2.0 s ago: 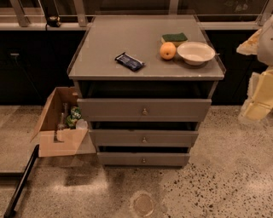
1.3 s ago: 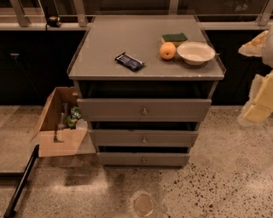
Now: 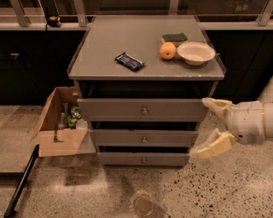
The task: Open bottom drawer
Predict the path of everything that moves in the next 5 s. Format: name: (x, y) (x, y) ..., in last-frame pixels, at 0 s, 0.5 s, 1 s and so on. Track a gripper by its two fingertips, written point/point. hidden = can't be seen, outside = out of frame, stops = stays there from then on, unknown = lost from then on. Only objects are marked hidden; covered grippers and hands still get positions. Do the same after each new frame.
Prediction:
white gripper with yellow fingers: (203, 100)/(193, 154) (191, 99)/(180, 148) (183, 102)/(172, 139) (177, 111)/(172, 127) (175, 115)/(174, 119) (173, 120)/(172, 123) (172, 131)/(171, 134) (168, 150)/(168, 153) (165, 163)/(164, 166) (166, 163)/(165, 165) (170, 161)/(169, 164)

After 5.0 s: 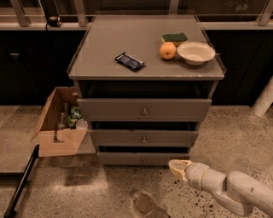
white gripper with yellow fingers: (170, 161)/(169, 164) (168, 157)/(168, 160) (168, 153)/(168, 156) (169, 151)/(169, 154) (171, 152)/(170, 155) (171, 155)/(171, 157) (171, 155)/(170, 158) (171, 155)/(170, 157) stops

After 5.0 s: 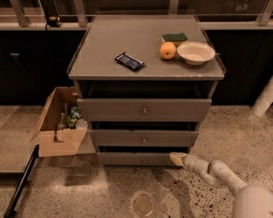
white gripper with yellow fingers: (171, 153)/(170, 155) (171, 150)/(170, 152) (170, 150)/(170, 152) (170, 149)/(169, 151) (168, 149)/(167, 151) (166, 149)/(165, 151) (163, 149)/(163, 152) (163, 150)/(163, 152) (163, 151)/(163, 153) stops

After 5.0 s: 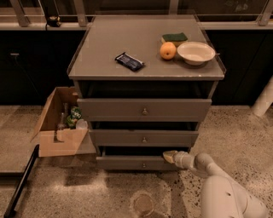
gray drawer with round knob: (144, 158) (144, 159) (144, 161) (144, 161) (144, 161) (144, 162) (144, 164) (144, 166) (144, 168) stops
white gripper with yellow fingers: (164, 152)/(163, 155) (163, 153)/(163, 155) (163, 155)/(162, 157) (163, 154)/(162, 156) (159, 154)/(158, 156) (155, 156)/(154, 158) (155, 159)/(154, 161) (156, 161)/(155, 163) (158, 166)/(158, 168) (160, 170)/(159, 172) (157, 170)/(156, 172)

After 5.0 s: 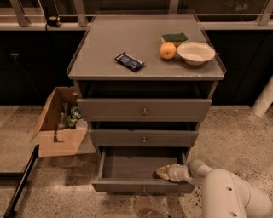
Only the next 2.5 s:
gray drawer with round knob: (144, 170) (144, 173) (144, 174) (144, 175) (144, 177) (144, 178)
white gripper with yellow fingers: (157, 170)/(156, 172) (156, 174)/(155, 177) (157, 178)/(156, 180) (158, 176)/(156, 182) (164, 171)/(157, 188) (169, 168)/(158, 192)

